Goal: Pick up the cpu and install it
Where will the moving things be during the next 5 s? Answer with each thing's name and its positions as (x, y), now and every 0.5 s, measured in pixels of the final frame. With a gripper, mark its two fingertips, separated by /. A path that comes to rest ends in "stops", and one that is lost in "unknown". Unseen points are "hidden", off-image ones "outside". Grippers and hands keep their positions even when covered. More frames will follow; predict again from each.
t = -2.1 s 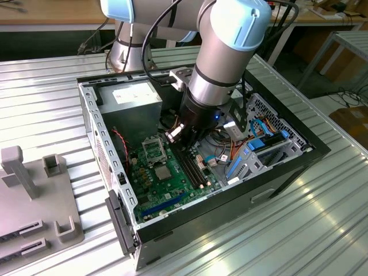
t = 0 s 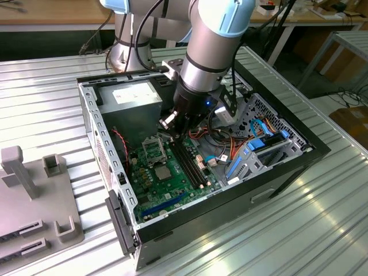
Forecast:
gripper: (178, 141)/(178, 142) (178, 141)/(178, 142) (178, 141)/(178, 142) (176, 139)/(176, 139) (176, 139)/(175, 139) (175, 141)/(175, 141) (172, 138)/(172, 138) stops

